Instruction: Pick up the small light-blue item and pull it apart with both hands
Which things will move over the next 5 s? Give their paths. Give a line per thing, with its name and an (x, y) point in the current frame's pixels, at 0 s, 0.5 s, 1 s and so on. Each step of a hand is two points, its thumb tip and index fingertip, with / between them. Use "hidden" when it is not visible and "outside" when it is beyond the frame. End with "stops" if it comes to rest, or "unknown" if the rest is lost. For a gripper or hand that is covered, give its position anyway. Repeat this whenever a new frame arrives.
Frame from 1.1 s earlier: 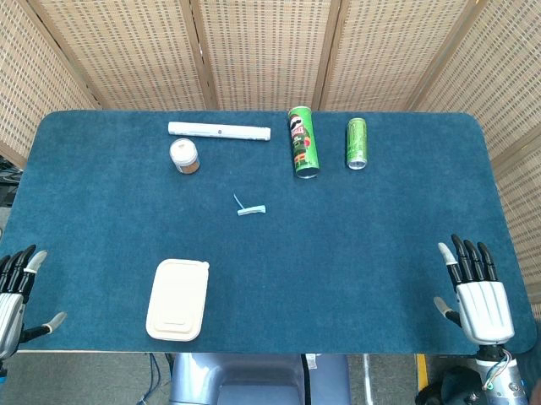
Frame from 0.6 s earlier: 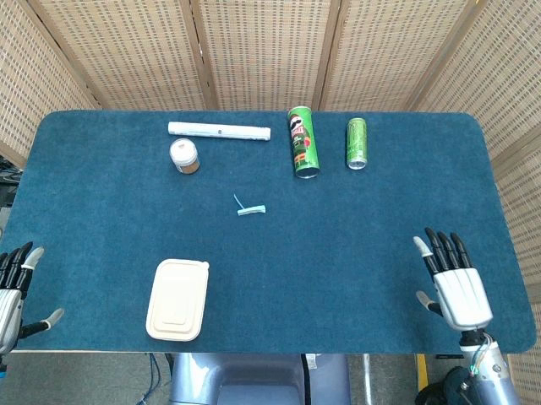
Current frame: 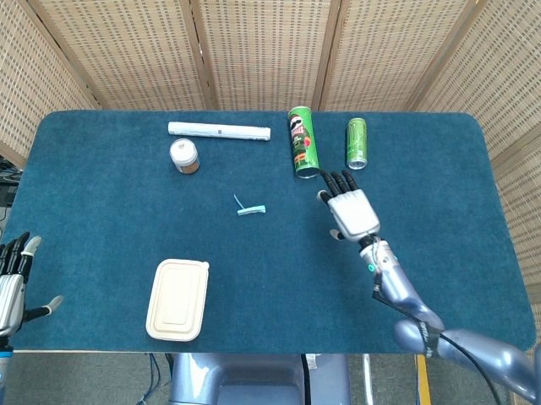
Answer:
left robot hand: (61, 298)/(39, 237) (56, 287)/(31, 228) (51, 286)/(24, 228) (48, 286)/(20, 228) (61, 275)/(40, 216) (91, 247)/(85, 188) (178, 221)/(193, 185) (210, 209)/(220, 183) (220, 203)/(228, 184) (225, 204)/(232, 189) (229, 204)/(234, 194)
right robot hand: (332, 232)/(320, 195) (273, 222)/(261, 191) (257, 217)/(249, 197) (256, 214)/(249, 203) (258, 212)/(252, 200) (258, 205)/(251, 193) (260, 212)/(253, 199) (256, 215)/(250, 202) stops

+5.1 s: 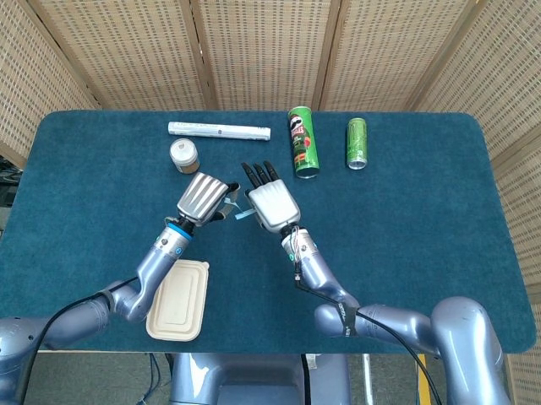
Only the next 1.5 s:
light-blue sticky note pad: (249, 212) (254, 208) (273, 205) (290, 214)
light-blue paper strip: (233, 204) (231, 203) (179, 200) (152, 224)
left robot hand: (230, 204)/(235, 195) (223, 205)/(227, 197) (172, 202)/(174, 195) (144, 214)/(150, 165)
right robot hand: (256, 214)/(250, 202) (262, 213)/(256, 200) (280, 208)/(274, 197) (298, 221)/(281, 171)

